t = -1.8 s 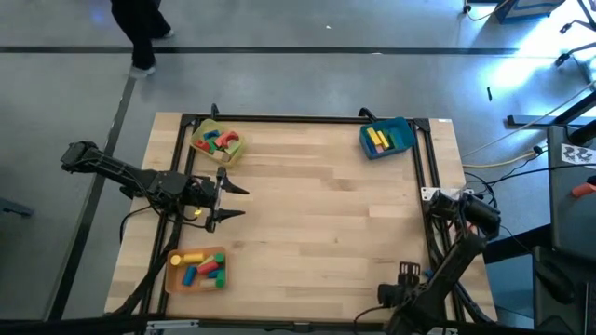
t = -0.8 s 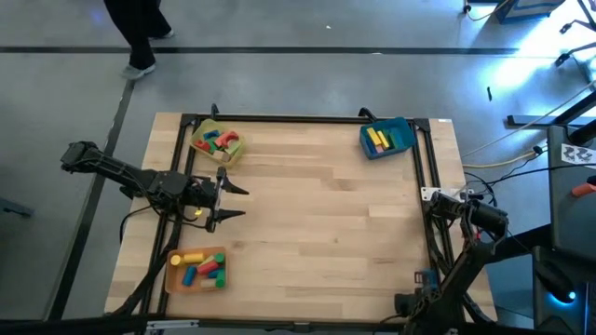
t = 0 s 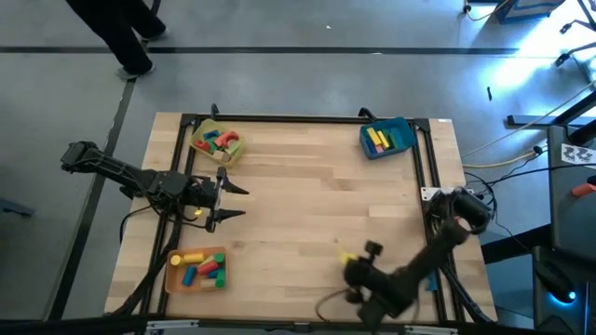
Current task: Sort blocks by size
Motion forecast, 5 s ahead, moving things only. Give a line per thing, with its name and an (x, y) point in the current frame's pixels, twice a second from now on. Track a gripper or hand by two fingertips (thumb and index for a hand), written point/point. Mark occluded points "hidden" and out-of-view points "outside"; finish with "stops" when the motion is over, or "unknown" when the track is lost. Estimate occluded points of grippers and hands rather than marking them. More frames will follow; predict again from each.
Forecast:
yellow arch block: (349, 260) (306, 220) (266, 168) (244, 144) (235, 138) (229, 137) stops
robot's left gripper: (249, 194)/(246, 212) (249, 194)/(246, 212) (244, 188)/(241, 206) (239, 181)/(235, 201) stops
robot's right gripper: (350, 265)/(350, 263) (307, 222)/(308, 220) (269, 177)/(270, 175) (245, 147)/(246, 145) (222, 131)/(223, 129) (224, 135)/(225, 133) (227, 142)/(228, 140) (226, 142)/(227, 140) (227, 142)/(229, 140) stops

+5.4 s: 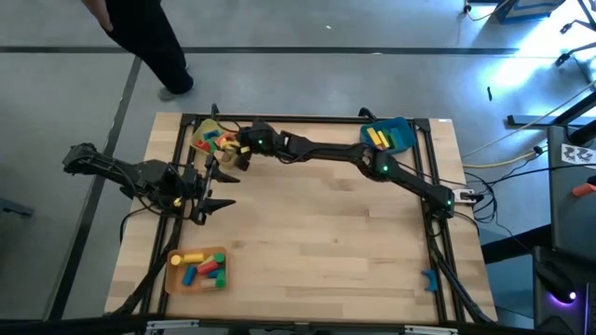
robot's left gripper: (239, 182)/(236, 201) (240, 184)/(236, 202) (245, 192)/(242, 210) (253, 201)/(251, 218) (258, 199)/(256, 216) (260, 192)/(258, 210) (260, 192)/(259, 210) (260, 192)/(259, 210) (260, 192)/(259, 210) (260, 191)/(259, 209) (260, 183)/(260, 201)
robot's right gripper: (231, 143)/(235, 135) (254, 153)/(257, 143) (294, 184)/(296, 174) (321, 213)/(323, 202) (369, 234)/(374, 224) (402, 268)/(404, 257) (425, 278)/(425, 267) (428, 275)/(428, 271) (413, 274)/(413, 271) (370, 255)/(370, 252) (321, 209)/(322, 206)

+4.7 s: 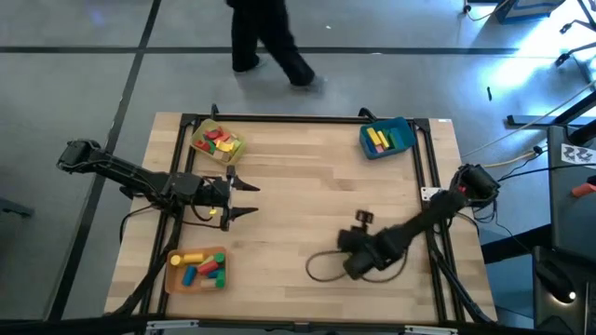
blue arch block: hidden hidden (272, 163) (241, 143) (237, 142) (232, 141) stops
robot's left gripper: (260, 191)/(259, 209) (260, 177)/(261, 195) (245, 163)/(246, 182) (237, 160)/(238, 179) (237, 160)/(238, 179) (237, 160)/(238, 179) (237, 160)/(238, 179) (239, 163)/(240, 183) (242, 173)/(242, 180) (244, 174)/(244, 174) (249, 177)/(249, 177)
robot's right gripper: (347, 239)/(348, 236) (307, 190)/(308, 188) (274, 157)/(275, 155) (239, 132)/(241, 130) (230, 129)/(231, 128) (230, 133)/(232, 130) (228, 134)/(233, 126) (254, 129)/(257, 123) (295, 146)/(295, 145) (345, 174)/(345, 174) (370, 181)/(370, 180)

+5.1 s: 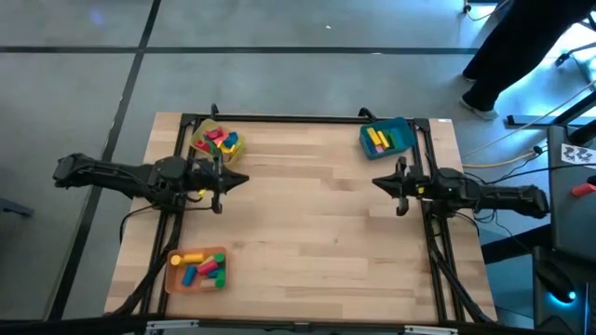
robot's left gripper: (249, 178)/(249, 178) (245, 182)/(245, 183) (238, 186)/(238, 186) stops

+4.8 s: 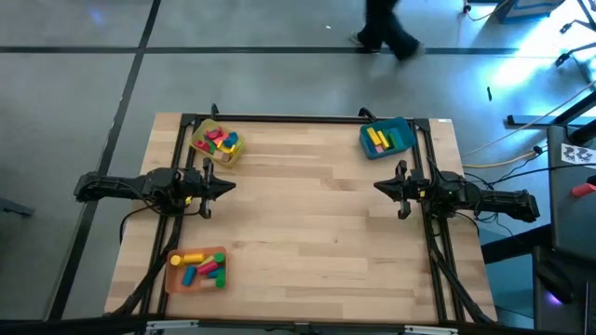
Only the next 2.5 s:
human hand: outside outside (549, 323)/(562, 307) (543, 301)/(552, 282) (547, 290)/(548, 273) (547, 289)/(548, 273)
robot's right gripper: (374, 186)/(374, 185) (374, 186)/(374, 185) (374, 186)/(374, 185) (372, 187)/(372, 186) (372, 197)/(372, 197) (372, 197)/(372, 197)

